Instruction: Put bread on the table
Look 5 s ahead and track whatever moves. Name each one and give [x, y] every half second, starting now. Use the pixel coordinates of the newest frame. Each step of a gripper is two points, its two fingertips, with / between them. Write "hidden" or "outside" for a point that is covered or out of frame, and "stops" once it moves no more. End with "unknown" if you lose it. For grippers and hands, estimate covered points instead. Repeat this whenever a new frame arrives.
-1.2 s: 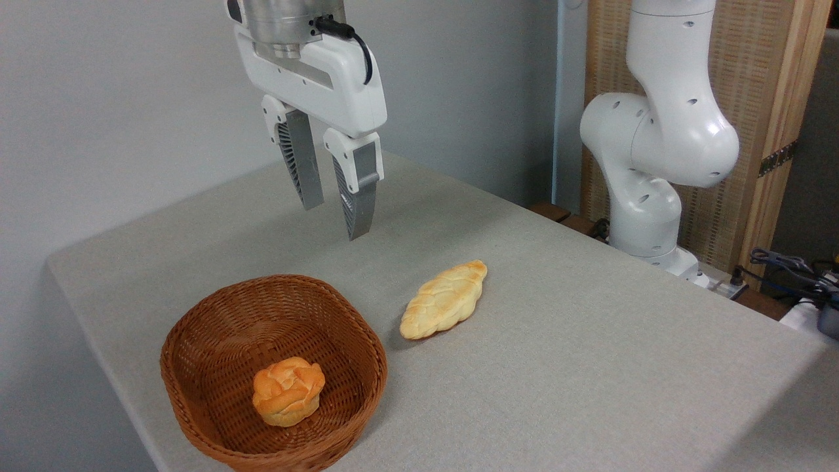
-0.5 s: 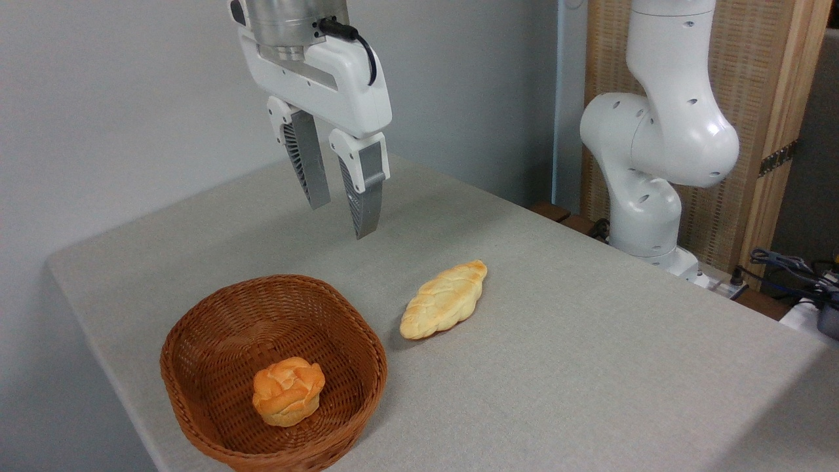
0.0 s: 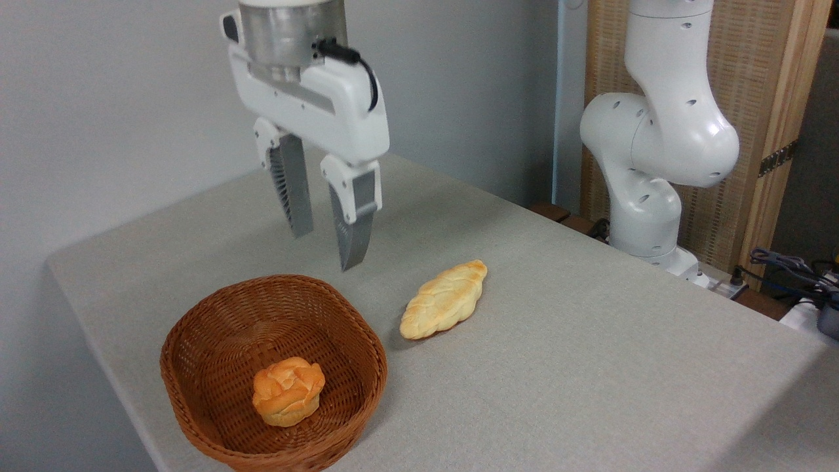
round orange bread roll: [288, 391] [288, 391] [288, 391] [285, 388] [281, 385] [278, 381] [277, 375] [277, 369] [299, 330] [341, 267] [378, 248]
robot gripper: [303, 233]/[351, 266] [295, 285]/[342, 320] [287, 336]/[332, 373] [276, 354]/[320, 392] [264, 363]/[308, 402] [258, 367]/[297, 402] [259, 363]/[288, 388] [260, 358]/[280, 374] [283, 318]/[299, 330] [327, 257]/[340, 268] [355, 228]/[367, 241]

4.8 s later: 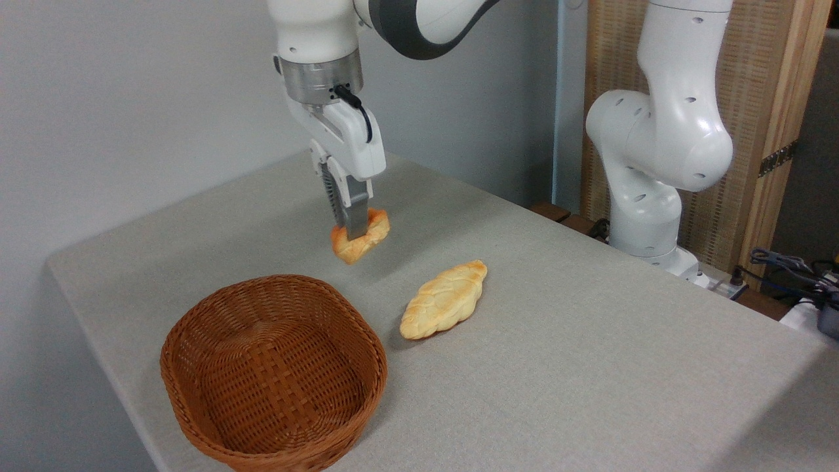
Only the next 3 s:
round orange bread roll: [359, 235] [406, 267] [416, 274] stops
robot gripper: [347, 228]/[357, 237] [366, 227]/[383, 246] [359, 222]/[381, 245] [325, 207]/[361, 231] [306, 202]/[348, 228] stops

